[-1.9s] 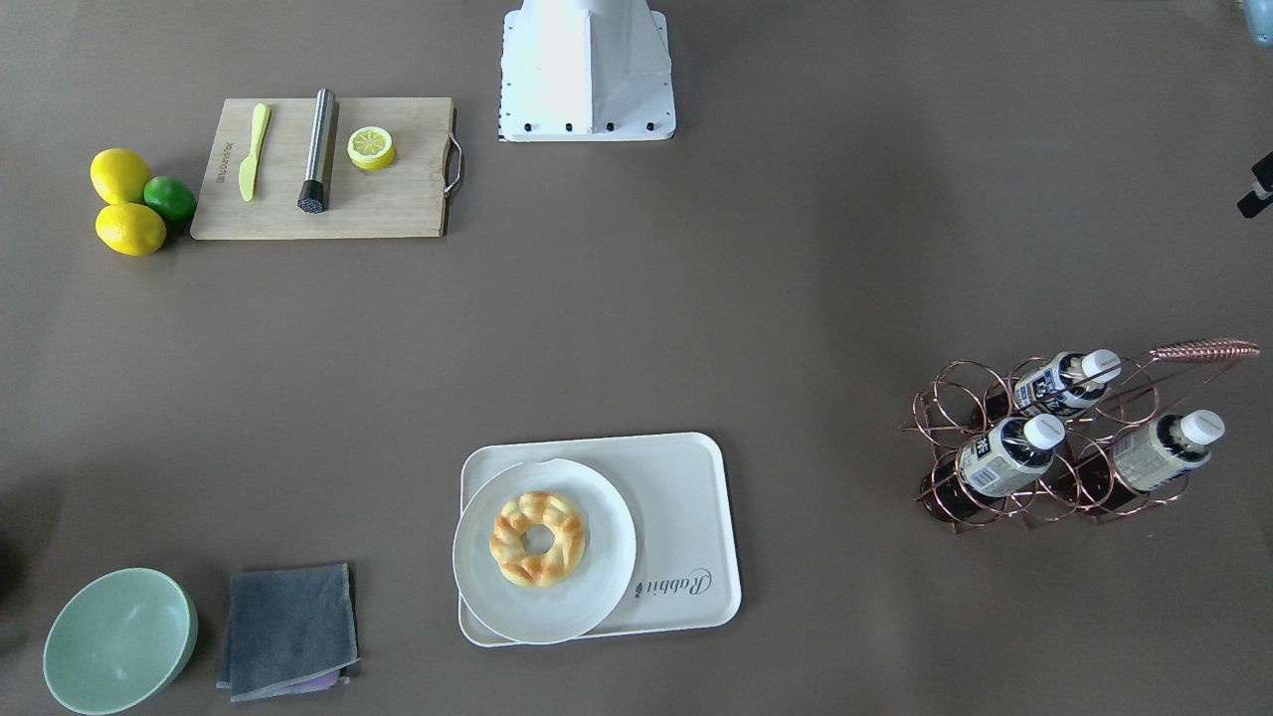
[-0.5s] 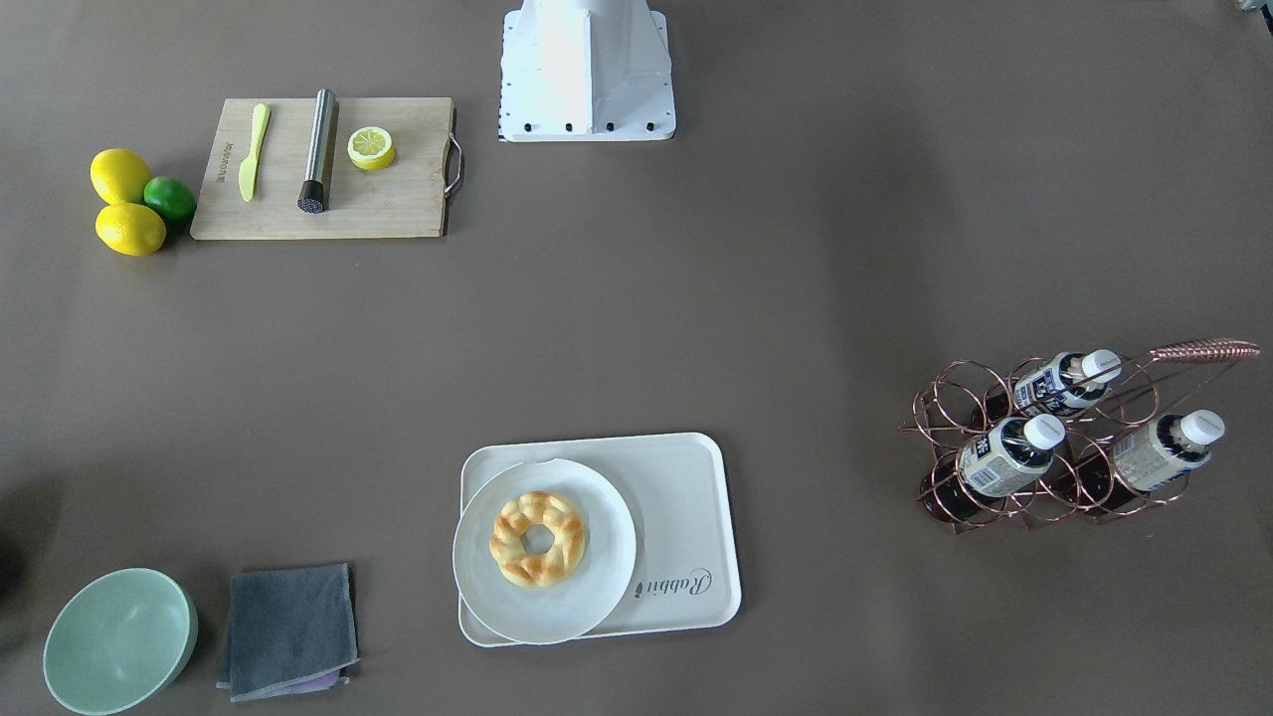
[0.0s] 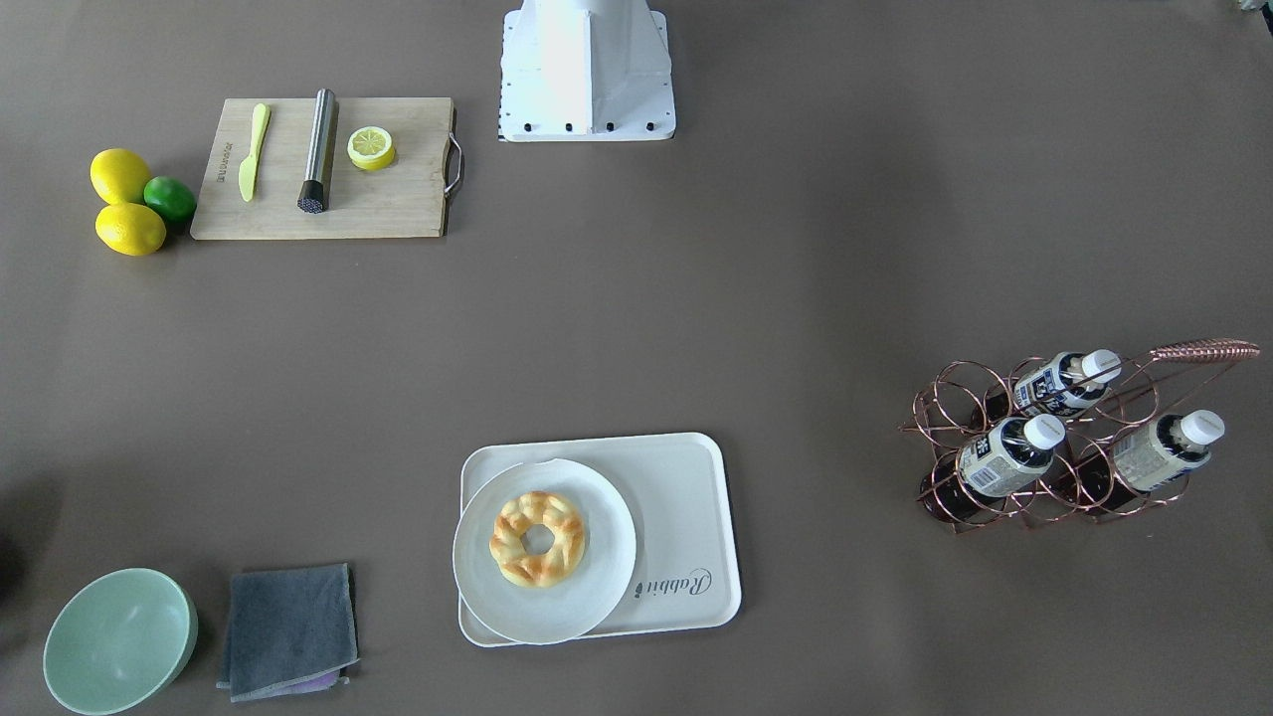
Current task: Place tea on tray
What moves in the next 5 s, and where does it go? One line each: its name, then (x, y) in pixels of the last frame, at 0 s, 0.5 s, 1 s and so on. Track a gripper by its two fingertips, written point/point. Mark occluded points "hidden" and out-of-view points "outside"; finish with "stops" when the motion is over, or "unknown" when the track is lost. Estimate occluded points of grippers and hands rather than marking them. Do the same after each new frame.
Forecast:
dark tea bottle with white cap: (1040, 392) (1040, 392) (1040, 392) (1040, 392) (1040, 392) (1040, 392) (1040, 392) (1040, 392) (1040, 392) (1040, 392) (1075, 380)
robot's left gripper: outside outside outside outside/(1270, 181) (1244, 242)/(1168, 239) (1182, 319)/(1101, 318) (1150, 373)/(1071, 371) (1129, 385)/(1056, 383) (1130, 372)/(1060, 369) (1125, 365)/(1075, 363) (1114, 362)/(1086, 360)

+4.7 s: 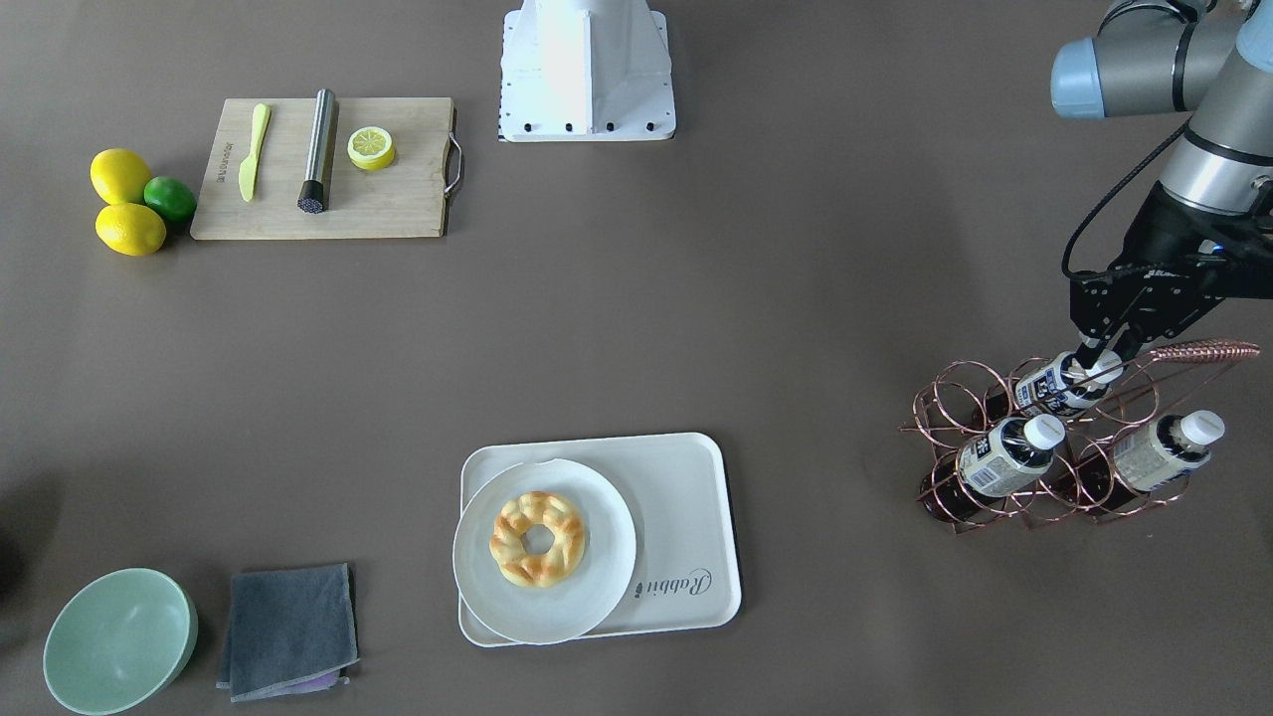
dark tea bottle with white cap: (1040, 392) (1097, 372) (1150, 346) (1155, 278) (968, 269) (781, 264) (652, 261) (629, 259) (606, 256) stops
robot's left gripper: (1119, 364)/(1079, 362) (1134, 355)/(1105, 354) (1264, 297)/(1231, 293) outside/(1243, 213) (1107, 199)/(1071, 195) (831, 211)/(798, 210) (658, 214)/(629, 213) (618, 211)/(590, 211) (615, 209)/(588, 209) (635, 198)/(567, 197) (718, 199)/(640, 193)
robot's right gripper: outside outside outside outside outside outside outside outside outside outside (25, 240)/outside

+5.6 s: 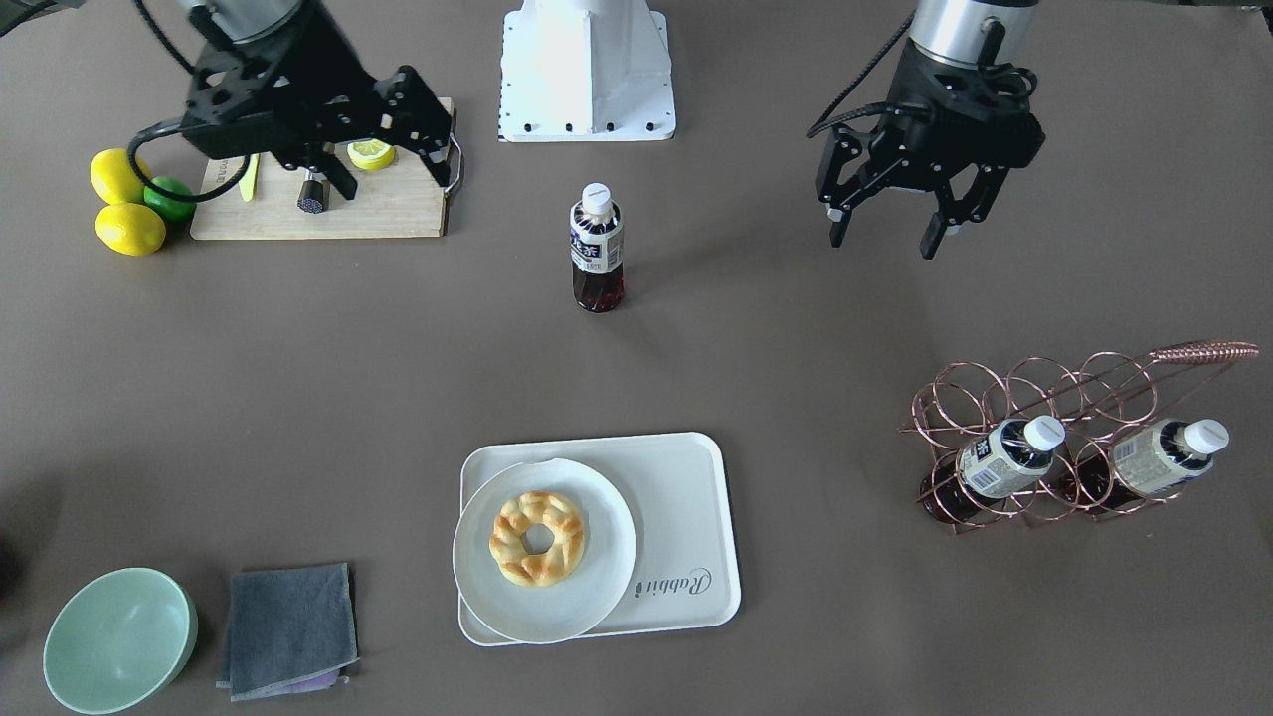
dark tea bottle with white cap: (599, 255) (599, 255) (599, 255) (599, 255) (600, 256) (603, 259) (614, 290) (638, 373) (663, 455) (670, 474) (676, 490)
robot's left gripper: (920, 253)/(837, 241) (975, 287)/(893, 272) (975, 286)/(890, 268) (974, 283)/(888, 266) (976, 283)/(890, 266) (978, 284)/(891, 267) (1005, 273)/(920, 254) (1110, 256)/(1021, 239) (1225, 233)/(1136, 216) (1263, 222)/(1175, 206) (1266, 217)/(1179, 201)
robot's right gripper: (437, 179)/(350, 191) (595, 180)/(515, 181) (617, 187)/(544, 186) (619, 191)/(556, 189) (620, 202)/(569, 201) (611, 205)/(582, 205) (615, 217)/(585, 216) (652, 286)/(618, 284) (683, 410)/(648, 407) (699, 469)/(665, 465) (704, 467)/(669, 464)

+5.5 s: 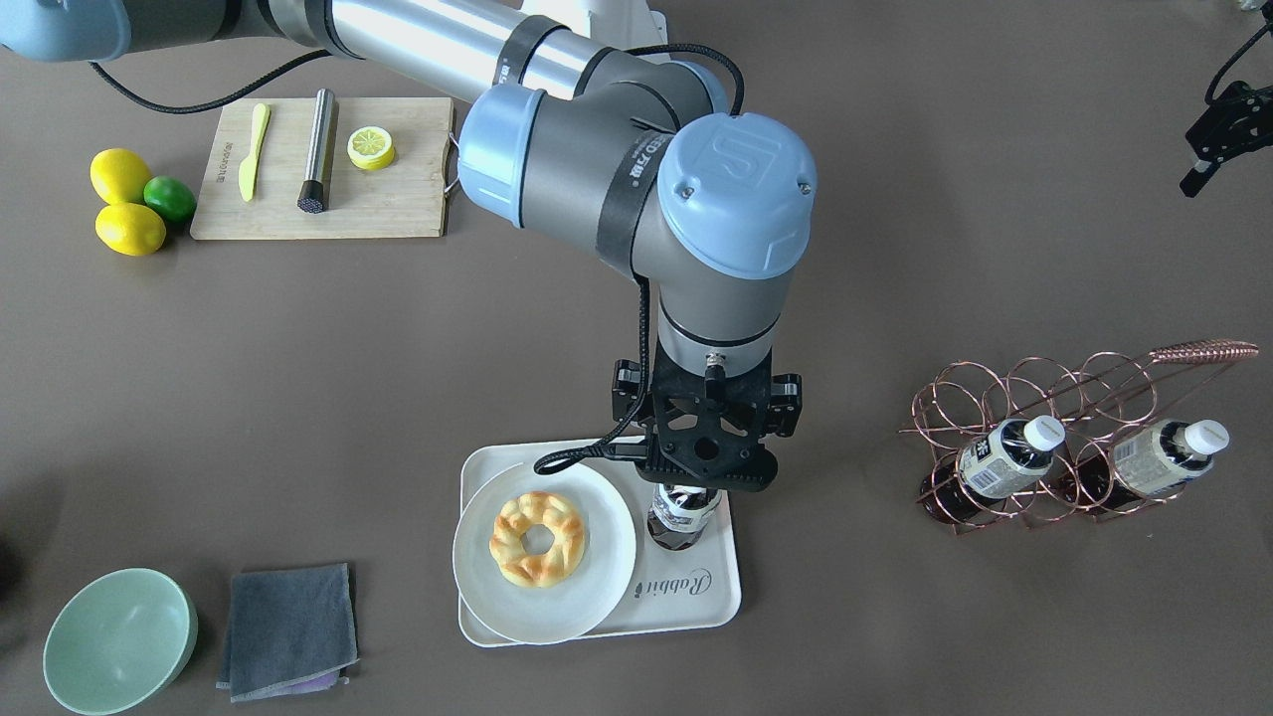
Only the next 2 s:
robot's left gripper: outside/(1190, 192) outside/(1220, 163) outside/(1234, 148) outside/(1237, 160) outside/(1270, 190)
robot's right gripper: (737, 445)/(649, 437) (566, 368)/(459, 366) (136, 292)/(20, 309) outside outside

